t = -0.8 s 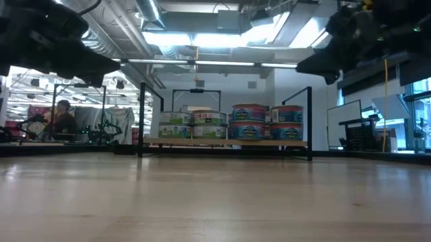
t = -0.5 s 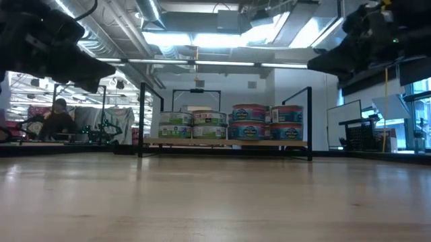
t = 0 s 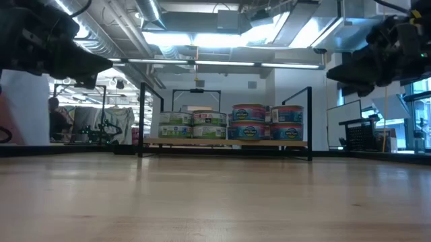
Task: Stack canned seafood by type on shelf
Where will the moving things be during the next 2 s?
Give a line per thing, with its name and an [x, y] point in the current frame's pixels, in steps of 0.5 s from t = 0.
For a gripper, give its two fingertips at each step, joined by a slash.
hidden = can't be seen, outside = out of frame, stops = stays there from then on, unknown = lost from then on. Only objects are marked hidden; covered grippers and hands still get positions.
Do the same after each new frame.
robot's left gripper: [111, 62]/[111, 62] [103, 49]/[103, 49] stops
robot's right gripper: [328, 71]/[327, 74] [339, 63]/[337, 65] stops

